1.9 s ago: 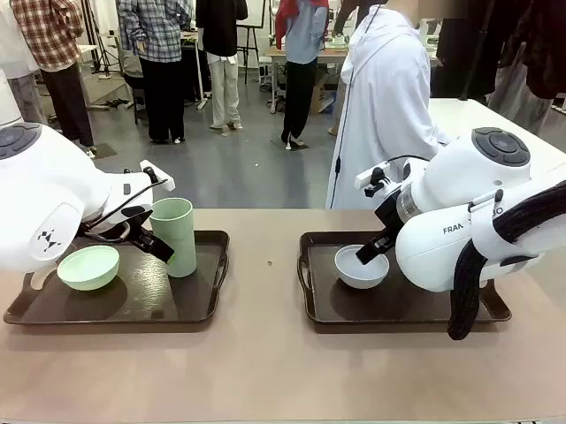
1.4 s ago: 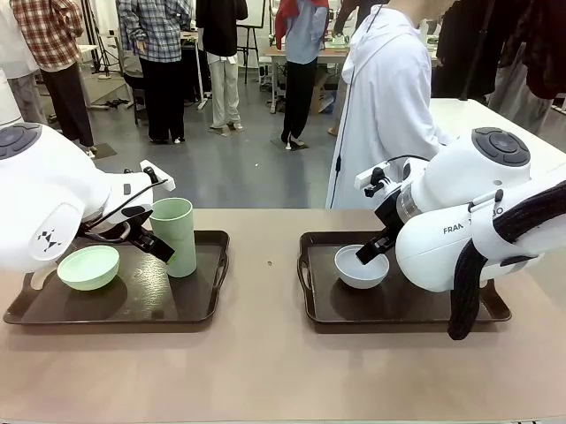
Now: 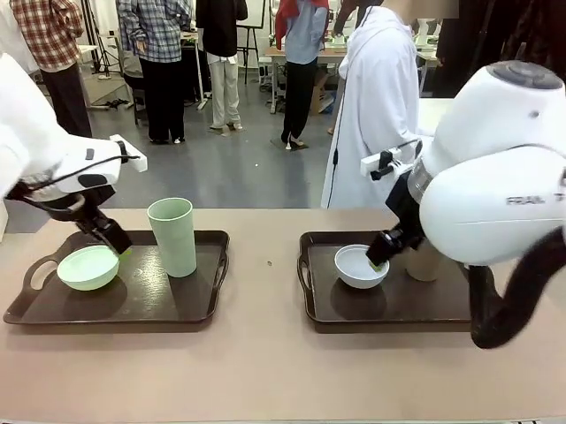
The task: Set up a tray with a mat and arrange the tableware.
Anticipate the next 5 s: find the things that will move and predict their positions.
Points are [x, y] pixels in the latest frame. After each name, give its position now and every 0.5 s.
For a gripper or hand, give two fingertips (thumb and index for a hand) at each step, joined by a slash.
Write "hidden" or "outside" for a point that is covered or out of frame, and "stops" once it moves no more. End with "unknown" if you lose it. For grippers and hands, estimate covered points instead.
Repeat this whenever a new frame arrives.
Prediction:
teal cloth mat: hidden hidden [455, 140] [420, 147] [384, 157] [358, 166] [358, 180] [370, 187] [383, 194] [382, 194] [374, 194]
hand on the left: outside outside [445, 140]/[443, 145] [407, 145]/[408, 153] [362, 151]/[361, 160] [330, 155]/[326, 165] [333, 167]/[325, 175] [346, 173]/[336, 180] [359, 180]/[348, 185] [360, 179]/[348, 185] [353, 181]/[339, 185]
hand on the right: outside outside [444, 131]/[450, 132] [415, 136]/[422, 137] [386, 145]/[395, 145] [374, 154]/[384, 156] [384, 166]/[393, 170] [400, 174]/[410, 178] [417, 182]/[426, 185] [417, 180]/[426, 185] [407, 177]/[416, 183]
robot's left gripper: [128, 251]/[98, 228] [104, 281]/[71, 258] [103, 282]/[70, 259] [69, 252]/[41, 253] outside outside outside outside stops
robot's right gripper: [406, 241]/[371, 261] [445, 306]/[403, 325] [450, 303]/[407, 319] [537, 285]/[500, 275] outside outside outside stops

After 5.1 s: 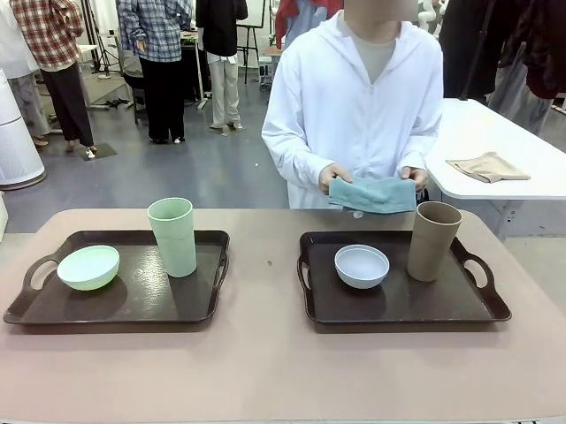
teal cloth mat: [372, 194] [356, 190] [357, 183] [360, 179] [370, 180] [365, 179] [360, 181] [358, 180] [358, 183] [360, 189] [368, 190]
hand on the left: [351, 181]/[337, 185] [334, 176]/[321, 182] [337, 160]/[325, 168] [348, 144]/[342, 156] [358, 140]/[359, 154] [373, 140]/[376, 146] [375, 141]/[383, 151] [372, 143]/[376, 151] [366, 147]/[367, 157] [353, 151]/[355, 162] [336, 153]/[339, 164]
hand on the right: [404, 177]/[413, 183] [386, 175]/[396, 179] [390, 176]/[398, 181] [394, 180]/[392, 190] [374, 148]/[378, 162] [374, 135]/[378, 145] [378, 137]/[385, 145] [381, 141]/[385, 149] [384, 146]/[387, 156] [390, 151]/[394, 164] [405, 155]/[411, 167]
robot's left gripper: outside outside outside [40, 148]/[21, 158] [141, 146]/[111, 144] [221, 188]/[182, 181] [238, 190]/[197, 187] [255, 191]/[214, 187] [300, 191]/[259, 191] [329, 208]/[287, 207] [325, 202]/[283, 201]
robot's right gripper: outside outside outside outside outside [543, 215]/[559, 231] [540, 215]/[555, 230] [535, 203]/[549, 227] [501, 207]/[513, 237] [473, 214]/[490, 241] [474, 212]/[491, 239]

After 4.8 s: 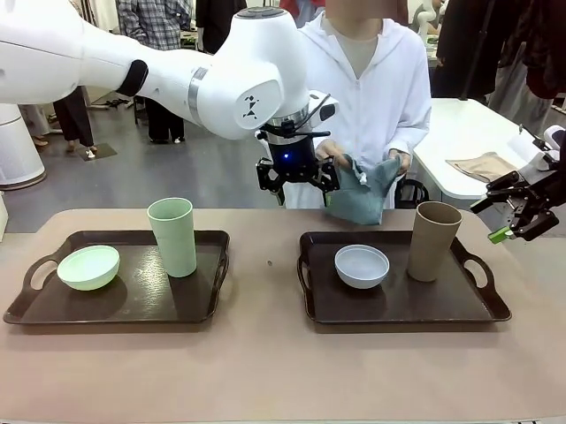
teal cloth mat: [362, 192] [377, 186] [379, 183] [376, 181] [356, 183] [359, 183] [362, 185] [363, 186] [363, 187] [363, 186] [369, 181]
hand on the left: [345, 154]/[348, 165] [324, 153]/[325, 163] outside outside [352, 121]/[355, 125] [360, 129]/[363, 134] [366, 133]/[367, 140] [373, 135]/[365, 144] [367, 140]/[362, 147] outside outside
hand on the right: [394, 155]/[398, 169] [423, 155]/[431, 163] [429, 160]/[438, 168] [431, 163]/[439, 170] [412, 155]/[417, 159] [386, 142]/[384, 147] [375, 138]/[372, 145] [374, 139]/[371, 148] [373, 142]/[372, 150] [392, 141]/[394, 150] [427, 139]/[433, 148]
robot's left gripper: [326, 204]/[284, 203] [325, 209]/[284, 209] [339, 230]/[296, 232] [343, 240]/[302, 242] [344, 237]/[303, 241] [353, 246]/[312, 249] [355, 256]/[314, 258] [355, 259]/[315, 261] [347, 262]/[321, 263] [344, 266]/[326, 266] [337, 266]/[336, 266]
robot's right gripper: [474, 212]/[491, 240] [469, 217]/[485, 242] [467, 222]/[482, 243] [446, 223]/[462, 248] [435, 229]/[451, 255] [424, 228]/[440, 254] [417, 233]/[434, 258] [414, 236]/[431, 261] [415, 241]/[425, 258] [414, 242]/[425, 259] [416, 247]/[420, 254]

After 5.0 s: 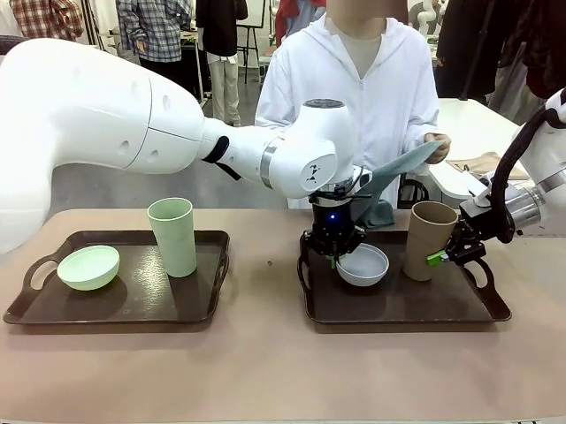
pale blue-white bowl: [363, 264] [363, 264] [369, 242] [369, 216] [369, 195] [371, 199] [371, 199] [371, 199] [371, 199] [370, 202] [367, 210]
tall brown cup: [428, 239] [429, 238] [438, 226] [465, 192] [487, 164] [487, 163] [487, 163] [487, 163] [487, 163] [486, 168] [482, 178]
teal cloth mat: [369, 181] [378, 141] [376, 132] [383, 182] [393, 226] [407, 255] [407, 289] stops
hand on the left: outside [297, 82]/[299, 90] [295, 64]/[300, 70] [308, 137]/[312, 147] [320, 204]/[323, 217] [323, 240]/[327, 253] [308, 234]/[298, 250] [307, 227]/[297, 241] [304, 197]/[299, 205] outside outside
hand on the right: [427, 139]/[433, 148] [463, 72]/[457, 77] [465, 57]/[460, 61] [482, 138]/[478, 144] [503, 210]/[498, 219] [523, 241]/[519, 257] [481, 244]/[498, 263] [452, 231]/[467, 236] [417, 197]/[423, 203] outside outside
robot's left gripper: [337, 266]/[336, 266] [337, 266]/[335, 266] [342, 246]/[340, 246] [339, 206]/[337, 206] [337, 196]/[335, 197] [339, 201]/[337, 201] [339, 201]/[336, 201] [338, 201]/[336, 201] [338, 201]/[336, 201] [338, 201]/[336, 201] [335, 211]/[333, 211]
robot's right gripper: [416, 247]/[420, 254] [415, 239]/[428, 260] [420, 226]/[436, 248] [455, 179]/[476, 207] [459, 169]/[482, 198] [461, 165]/[484, 195] [462, 165]/[484, 195] [461, 165]/[484, 195] [461, 165]/[484, 195] [461, 165]/[484, 195] [458, 181]/[480, 208]

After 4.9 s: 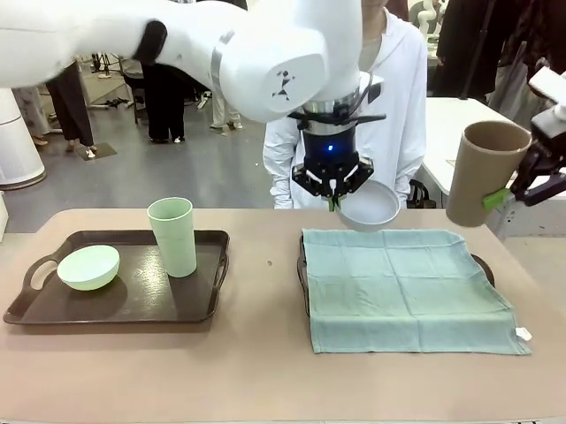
pale blue-white bowl: [368, 206] [362, 229] [361, 242] [363, 248] [365, 253] [365, 255] stops
tall brown cup: [486, 172] [467, 201] [455, 217] [449, 226] [444, 234] [441, 237] [439, 241] stops
robot's left gripper: [337, 205]/[335, 205] [332, 236]/[330, 236] [336, 244]/[334, 244] [337, 250]/[335, 250] [339, 256]/[337, 256] [338, 256]/[337, 256] [340, 255]/[338, 256] [354, 258]/[328, 260] [353, 257]/[334, 259] [355, 248]/[322, 252] [328, 237]/[292, 238]
robot's right gripper: [461, 171]/[483, 200] [445, 208]/[464, 231] [436, 221]/[455, 243] [428, 234]/[447, 256] [427, 232]/[444, 253] [428, 233]/[445, 254] [423, 240]/[441, 262] [421, 243]/[439, 267] [429, 242]/[447, 268] [458, 235]/[471, 257] [493, 209]/[484, 224]

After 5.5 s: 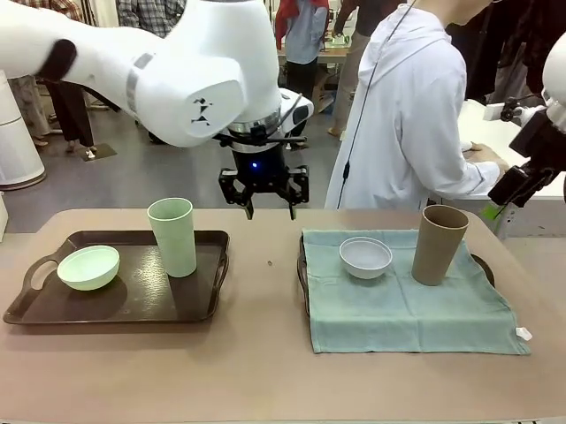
beige cloth mat: [485, 163] [468, 162] [442, 160] [422, 160] [398, 165] [336, 166] [274, 167] [221, 168] [184, 173] [165, 180] [150, 186]
hand on the left: [473, 148]/[482, 148] [456, 148]/[465, 148] [434, 144]/[442, 146] [414, 144]/[418, 147] [383, 152]/[380, 158] [321, 148]/[316, 153] [258, 144]/[253, 147] [207, 144]/[200, 145] [173, 150]/[164, 149] [152, 160]/[142, 159] [134, 168]/[125, 167]
hand on the right: [499, 165]/[509, 173] [481, 165]/[491, 173] [449, 158]/[457, 167] [425, 149]/[428, 154] [403, 145]/[410, 145] [346, 148]/[351, 153] [288, 151]/[292, 160] [235, 155]/[236, 167] [194, 160]/[195, 174] [182, 172]/[186, 184] [172, 182]/[179, 193]
robot's left gripper: [294, 216]/[254, 216] [281, 212]/[240, 211] [283, 213]/[243, 213] [283, 213]/[243, 213] [283, 213]/[243, 213] [253, 216]/[213, 217] [136, 229]/[97, 234] [119, 227]/[80, 232] [68, 215]/[38, 227] [21, 207]/[3, 226] outside
robot's right gripper: [516, 204]/[488, 216] [514, 201]/[484, 209] [510, 202]/[481, 209] [511, 202]/[481, 209] [510, 202]/[481, 209] [542, 217]/[510, 223] outside/[560, 237] outside/[561, 237] outside outside outside

